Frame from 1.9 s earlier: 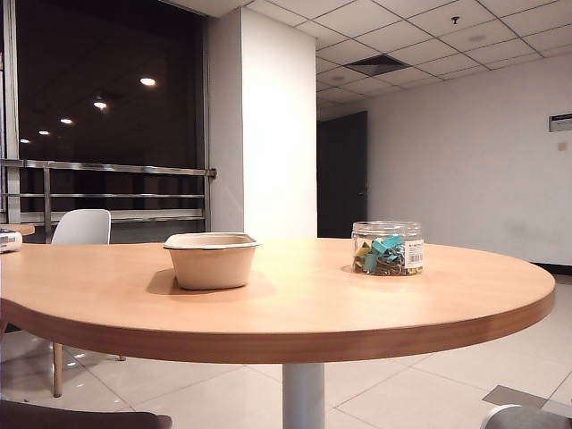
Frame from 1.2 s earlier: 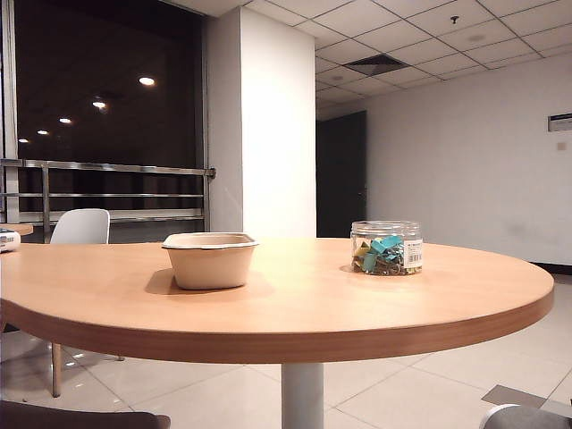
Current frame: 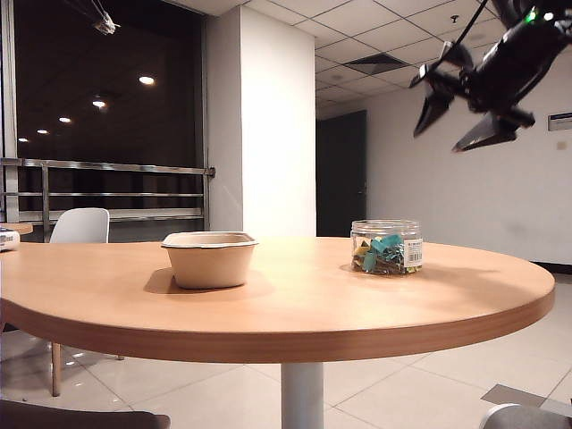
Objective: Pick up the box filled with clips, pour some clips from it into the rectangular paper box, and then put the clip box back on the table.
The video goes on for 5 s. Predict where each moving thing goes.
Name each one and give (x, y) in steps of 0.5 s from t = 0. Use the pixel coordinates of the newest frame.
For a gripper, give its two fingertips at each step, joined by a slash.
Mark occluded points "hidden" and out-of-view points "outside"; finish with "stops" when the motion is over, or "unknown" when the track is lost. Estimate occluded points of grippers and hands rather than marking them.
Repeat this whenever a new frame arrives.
clear plastic jar of binder clips: (387, 248) (387, 248) (387, 248) (387, 248) (385, 247) (379, 238) (371, 238) (363, 229) (356, 215) (349, 205) (319, 167)
robot's right gripper: (420, 134)/(448, 146) (393, 204)/(427, 220) (397, 218)/(424, 229) (392, 224)/(418, 235) (395, 236)/(416, 244) (397, 238)/(403, 241) (389, 239)/(395, 241) (381, 227)/(384, 228) (378, 226)/(381, 227) (367, 210)/(370, 210) (335, 160)/(338, 160)

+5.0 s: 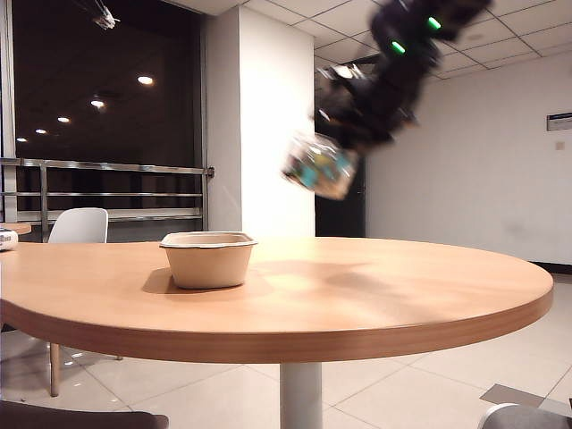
clear plastic jar of binder clips: (321, 166) (275, 175) (228, 184) (207, 197) (202, 190) (209, 192) (215, 188) (217, 182) (219, 181) (215, 178) (212, 175)
robot's right gripper: (336, 162)/(339, 162) (278, 138)/(281, 137) (246, 168)/(249, 167) (222, 178)/(225, 177) (218, 161)/(221, 158) (222, 154)/(224, 152) (226, 158)/(228, 154) (225, 150)/(227, 146) (227, 152)/(229, 148) (222, 142)/(223, 139) (221, 143)/(222, 139)

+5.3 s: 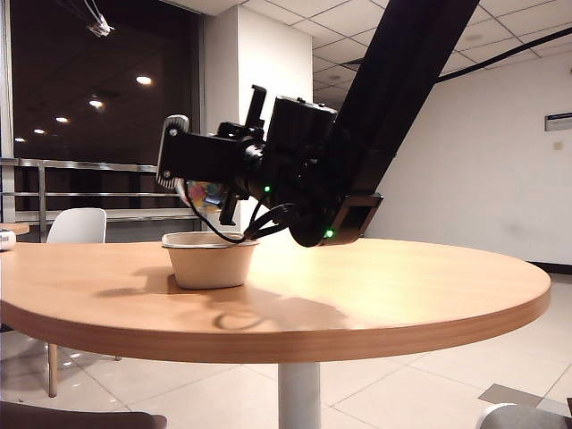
clear plastic jar of binder clips: (211, 173) (217, 176) (218, 178) (218, 181) (220, 183) (224, 183) (226, 181) (227, 181) (225, 194) (224, 188) (225, 163)
robot's right gripper: (213, 141)/(214, 137) (213, 138)/(214, 134) (212, 140)/(212, 136) (210, 146)/(210, 142) (209, 156)/(210, 152) (221, 145)/(222, 141) (226, 146)/(227, 143) (211, 145)/(211, 141) (206, 163)/(206, 159) (212, 158)/(212, 154) (226, 123)/(228, 119)

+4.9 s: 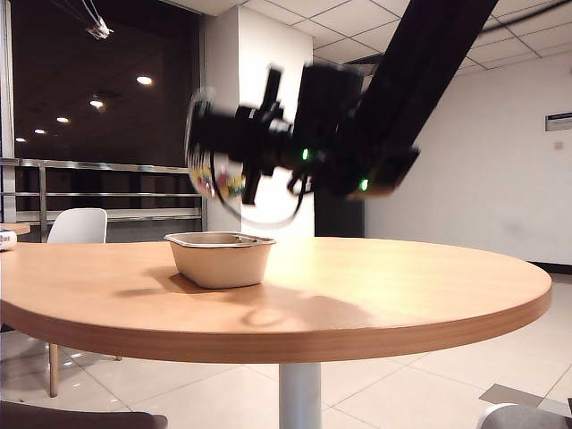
clear plastic jar of binder clips: (223, 163) (229, 163) (233, 164) (239, 151) (278, 140) (348, 168) (371, 218) (369, 241) (369, 247) stops
robot's left gripper: (102, 34)/(102, 34) (101, 37)/(101, 37) (100, 38)/(100, 38) (100, 38)/(100, 38) (100, 38)/(100, 38) (101, 34)/(101, 34) (101, 34)/(101, 34) (101, 34)/(101, 34) (145, 23)/(145, 23) outside outside
robot's right gripper: (224, 131)/(224, 127) (235, 137)/(236, 133) (249, 134)/(251, 132) (242, 130)/(245, 128) (305, 128)/(308, 128) (374, 165)/(377, 164) (390, 210)/(393, 209) (388, 236)/(391, 235) (375, 160)/(378, 159) (393, 73)/(395, 73) (392, 1)/(394, 1)

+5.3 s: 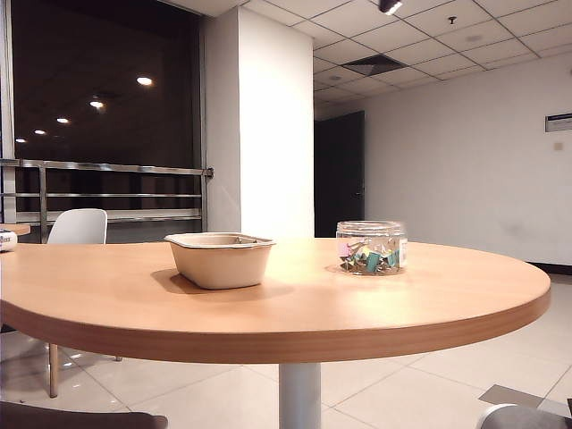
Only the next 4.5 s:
robot's right gripper: (379, 7)/(382, 8) outside outside outside outside outside outside outside outside outside

